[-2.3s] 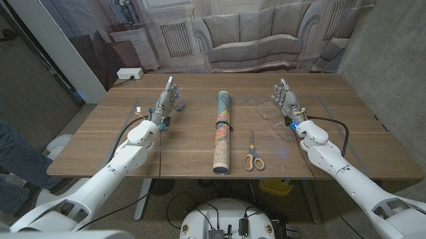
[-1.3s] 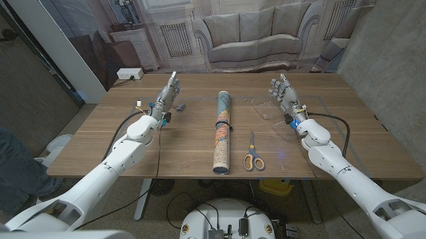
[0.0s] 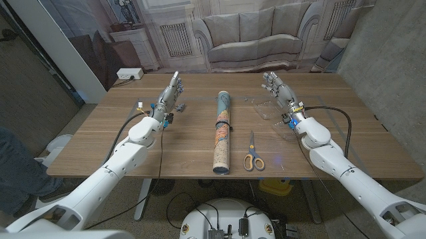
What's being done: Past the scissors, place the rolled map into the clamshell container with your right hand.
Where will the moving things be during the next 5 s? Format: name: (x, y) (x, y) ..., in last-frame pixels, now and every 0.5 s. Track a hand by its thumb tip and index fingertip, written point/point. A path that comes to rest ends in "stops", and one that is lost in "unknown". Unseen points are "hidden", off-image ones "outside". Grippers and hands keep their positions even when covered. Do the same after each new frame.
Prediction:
left robot hand: (177, 72)/(180, 78) (176, 72)/(179, 78) (175, 72)/(178, 79) (173, 73)/(177, 79) (172, 74)/(175, 80) stops
right robot hand: (272, 73)/(264, 74) (262, 74)/(258, 72) (254, 77)/(251, 71) (249, 79)/(248, 71) (244, 81)/(244, 70) (241, 83)/(241, 69) (238, 85)/(238, 69) (235, 88)/(234, 70) (232, 92)/(230, 71) (229, 96)/(226, 73) (226, 100)/(222, 77)

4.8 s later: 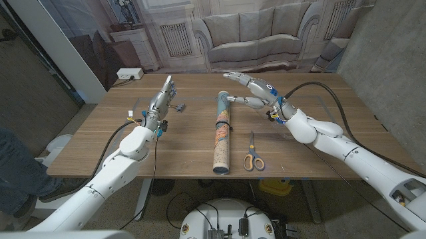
left robot hand: (170, 76)/(173, 82) (169, 77)/(172, 82) (168, 77)/(171, 83) (166, 78)/(169, 83) (165, 79)/(169, 84) (164, 79)/(167, 84) (162, 80)/(166, 85) stops
right robot hand: (227, 98)/(224, 75) (226, 102)/(221, 79) (225, 106)/(218, 82) (225, 108)/(217, 84) (227, 112)/(217, 87) (229, 114)/(216, 91) (231, 116)/(215, 95) (231, 119)/(213, 100) (231, 122)/(212, 106) (232, 123)/(212, 108) (232, 126)/(212, 112)

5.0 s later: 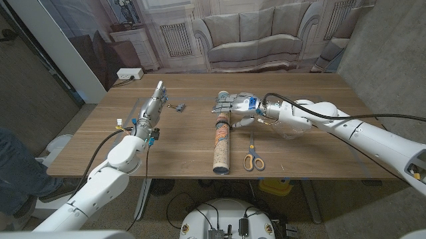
right robot hand: (232, 126)/(212, 112) (232, 128)/(211, 115) (232, 129)/(210, 118) (231, 131)/(210, 119) (230, 131)/(209, 120) (230, 133)/(209, 121) (230, 134)/(209, 123) (229, 135)/(210, 125) (228, 134)/(209, 125) stops

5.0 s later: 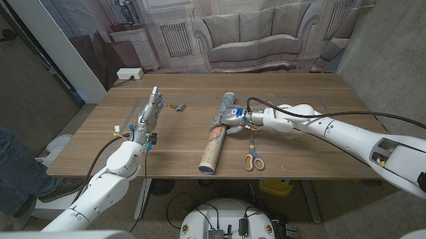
rolled map: (218, 132) (218, 132) (219, 130) (218, 127) (219, 124) (220, 121) (220, 116) (221, 112) (223, 109) (228, 108) (232, 106)
left robot hand: (155, 87)/(160, 93) (155, 87)/(160, 93) (156, 86)/(160, 92) (156, 86)/(161, 92) (157, 84)/(162, 91) (157, 84)/(162, 90) (158, 84)/(162, 90) (158, 84)/(163, 90) (159, 83)/(163, 89) (161, 82)/(165, 88) (163, 81)/(167, 87)
right robot hand: (226, 133)/(210, 129) (227, 132)/(210, 129) (227, 131)/(210, 127) (226, 128)/(210, 123) (227, 125)/(211, 120) (228, 121)/(212, 116) (229, 118)/(212, 112) (229, 114)/(213, 107) (231, 112)/(216, 104) (235, 111)/(220, 101) (239, 110)/(225, 100)

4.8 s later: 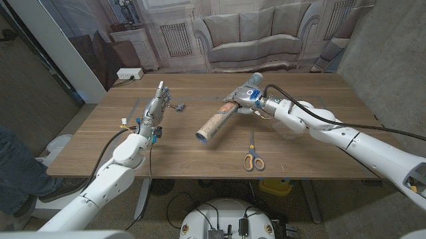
rolled map: (230, 107) (236, 105) (241, 104) (246, 103) (250, 102) (254, 103) (258, 102) (263, 102) (268, 103) (271, 106) (274, 108)
left robot hand: (162, 82)/(166, 88) (164, 80)/(168, 86) (166, 78)/(170, 85) (167, 76)/(172, 83) (168, 74)/(173, 81) (170, 71)/(174, 78) (171, 70)/(175, 77) (171, 68)/(176, 76) (173, 69)/(177, 76) stops
right robot hand: (237, 110)/(223, 100) (242, 109)/(228, 99) (246, 109)/(234, 98) (250, 108)/(239, 96) (254, 108)/(243, 96) (258, 108)/(246, 96) (261, 108)/(252, 95) (265, 108)/(256, 95) (269, 109)/(261, 96) (272, 112)/(264, 99) (275, 114)/(266, 100)

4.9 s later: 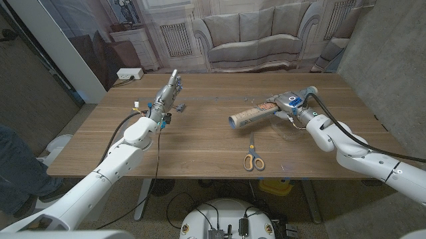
rolled map: (274, 108) (275, 109) (276, 110) (278, 111) (279, 111) (280, 112) (282, 112) (283, 113) stops
right robot hand: (275, 114)/(266, 100) (275, 114)/(267, 101) (276, 115)/(269, 102) (278, 117)/(270, 103) (279, 118)/(271, 104) (279, 119)/(272, 104) (280, 120)/(273, 104) (281, 121)/(274, 105) stops

